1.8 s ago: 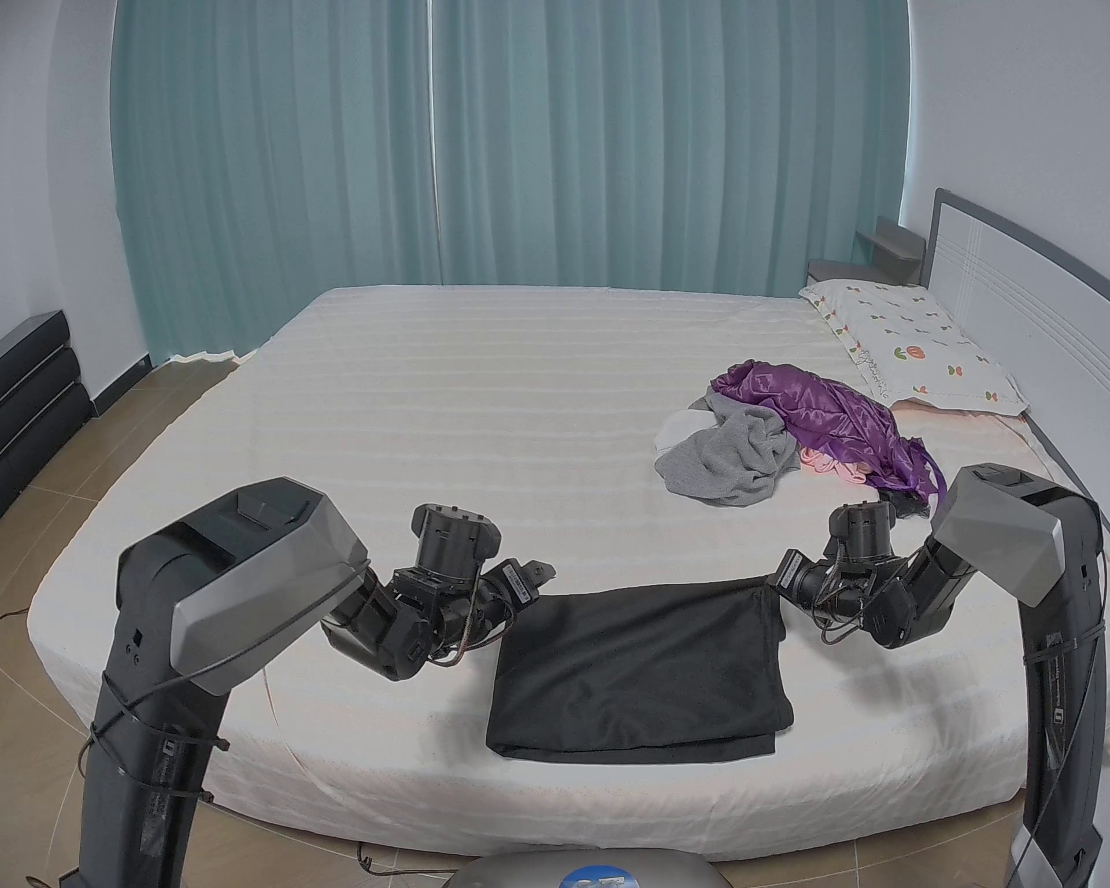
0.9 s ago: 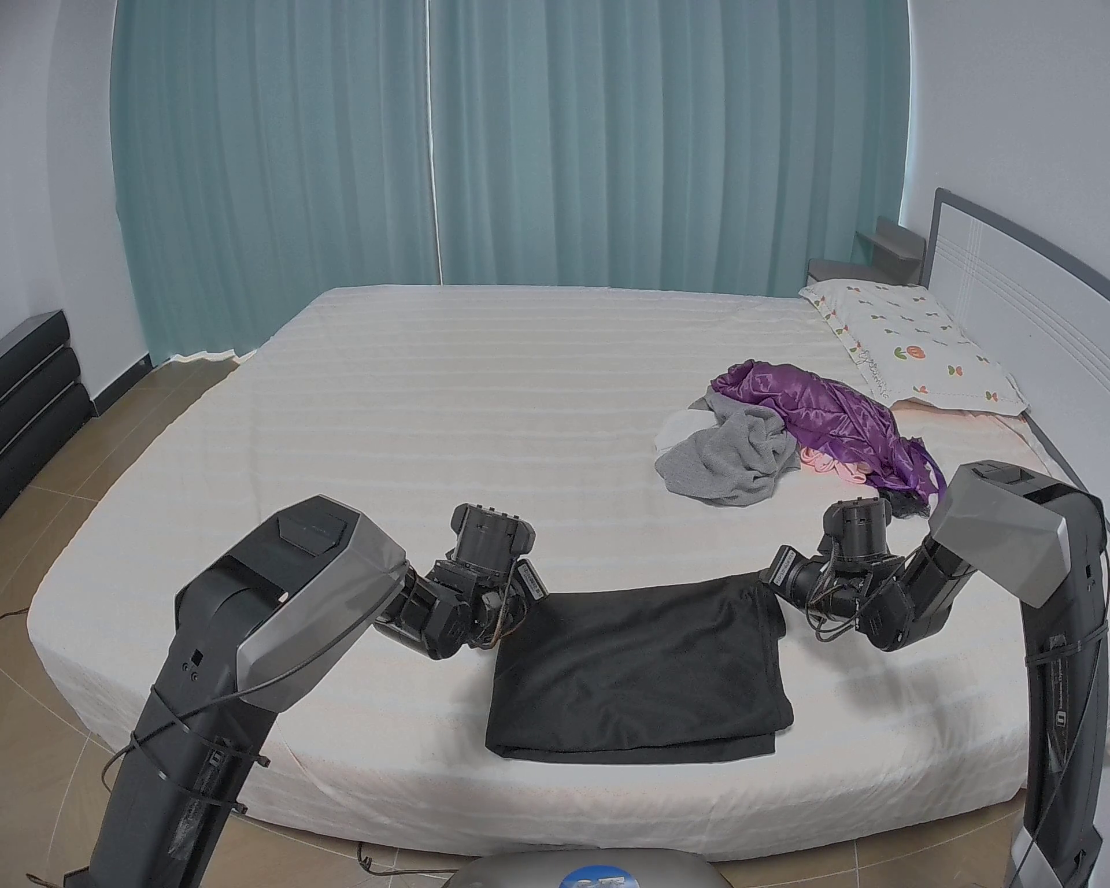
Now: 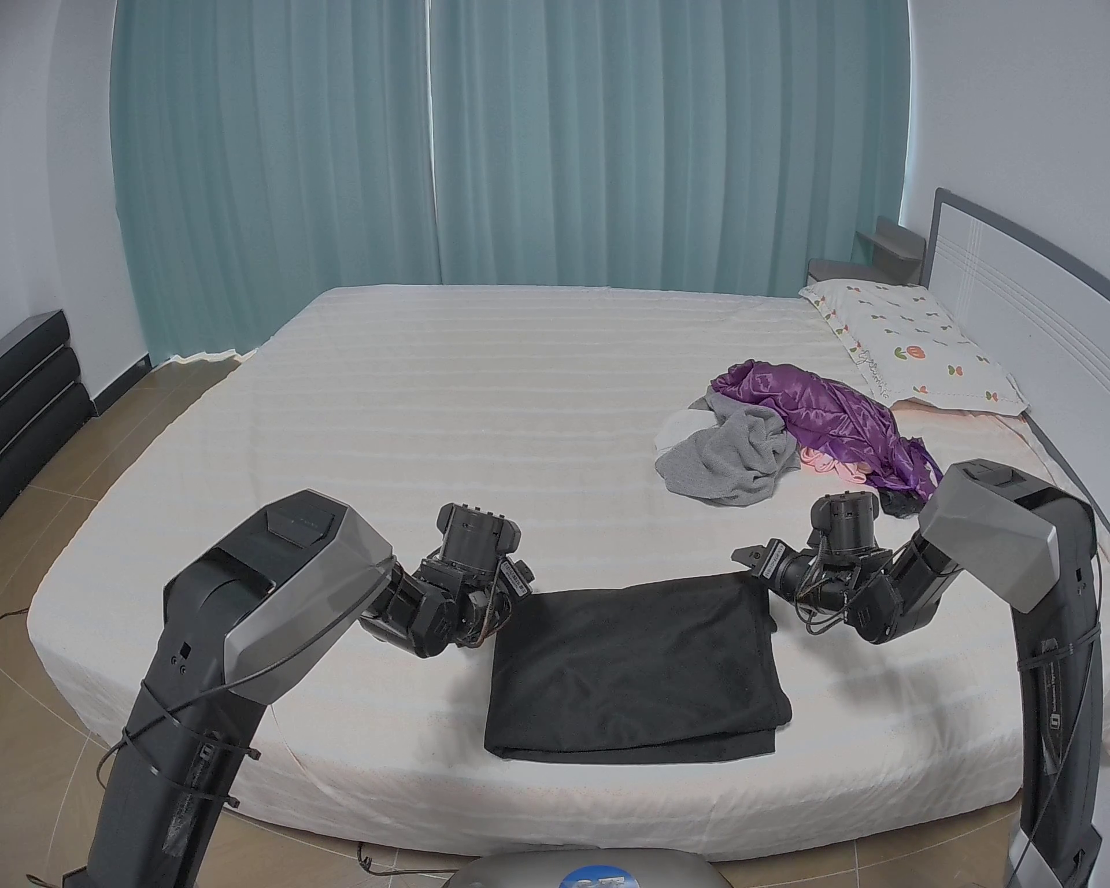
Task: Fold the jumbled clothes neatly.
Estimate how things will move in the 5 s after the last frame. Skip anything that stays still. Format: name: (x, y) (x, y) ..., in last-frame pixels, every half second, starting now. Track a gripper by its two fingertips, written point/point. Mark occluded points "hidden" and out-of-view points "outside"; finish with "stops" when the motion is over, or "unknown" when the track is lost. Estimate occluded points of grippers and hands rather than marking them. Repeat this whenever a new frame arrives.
robot's left gripper: (471, 609)/(524, 572) (436, 628)/(486, 574) (356, 585)/(391, 519) (352, 581)/(387, 515) (352, 581)/(387, 515) (355, 588)/(390, 522) (360, 596)/(396, 531) (361, 599)/(398, 535) (364, 601)/(400, 537) (368, 611)/(407, 548) (398, 640)/(440, 576)
robot's right gripper: (739, 557)/(777, 584) (749, 641)/(800, 673) (755, 700)/(789, 715) (783, 723)/(786, 724) (761, 705)/(815, 724) (743, 587)/(797, 615) (752, 572)/(764, 579) (756, 570)/(759, 571) (761, 573)/(767, 577) (765, 559)/(804, 606) (815, 578)/(838, 634)

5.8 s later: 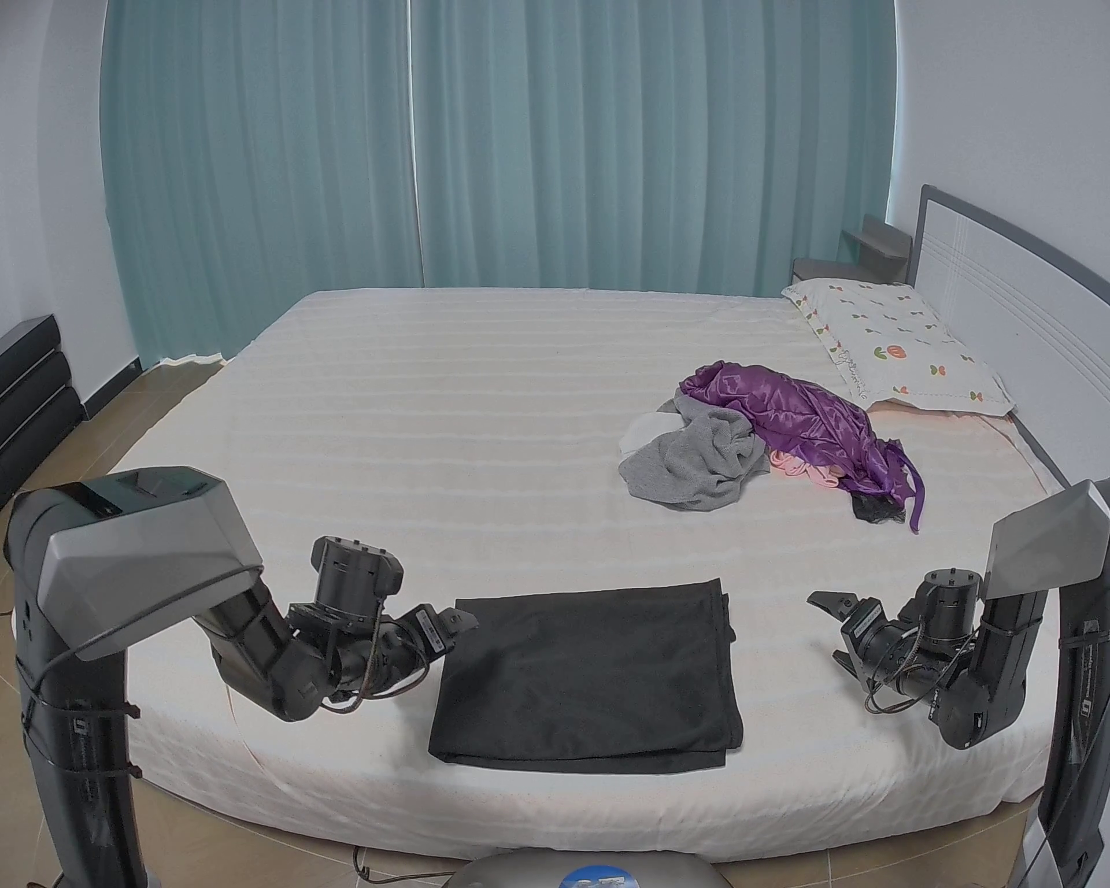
folded black garment: (588, 678) (587, 679) (586, 680) (584, 680) (582, 680) (580, 680) (578, 680) (567, 676) stops
robot's left gripper: (410, 659)/(473, 621) (423, 673)/(491, 645) (445, 668)/(474, 656) (454, 665)/(458, 663) (448, 658)/(452, 656) (447, 657)/(451, 655) (435, 651)/(439, 649) (424, 648)/(428, 646) (416, 647)/(420, 645) stops

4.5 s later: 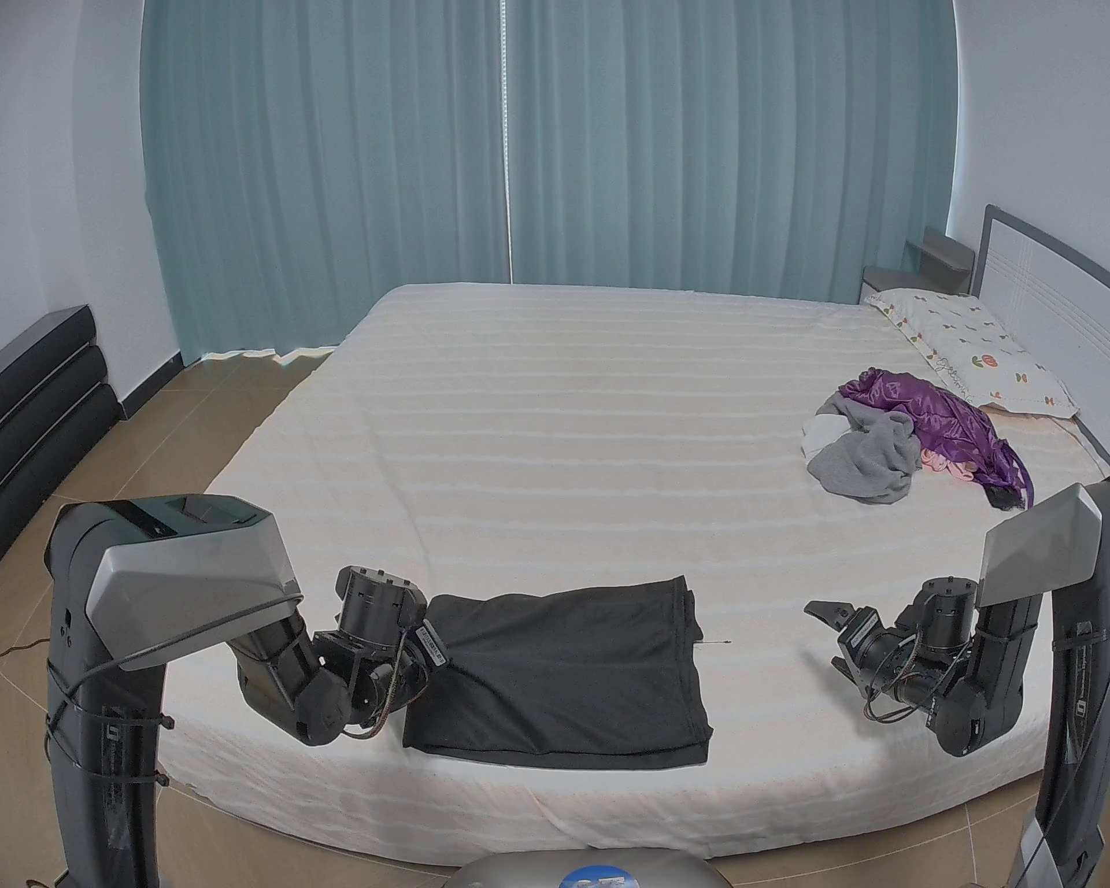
robot's left gripper: (414, 650)/(418, 647) (418, 655)/(422, 653) (388, 670)/(453, 632) (375, 641)/(436, 595) (310, 545)/(365, 483) (166, 434)/(232, 366) (1, 443)/(63, 386) outside outside outside (32, 722)/(112, 765)
robot's right gripper: (809, 609)/(835, 660) (809, 609)/(836, 661) (808, 611)/(834, 662) (811, 607)/(837, 659) (867, 531)/(889, 586) (983, 420)/(1011, 456) (1045, 532)/(1070, 530) (1047, 745)/(1083, 679) outside (1099, 707)/outside (1049, 740)/(1109, 695)

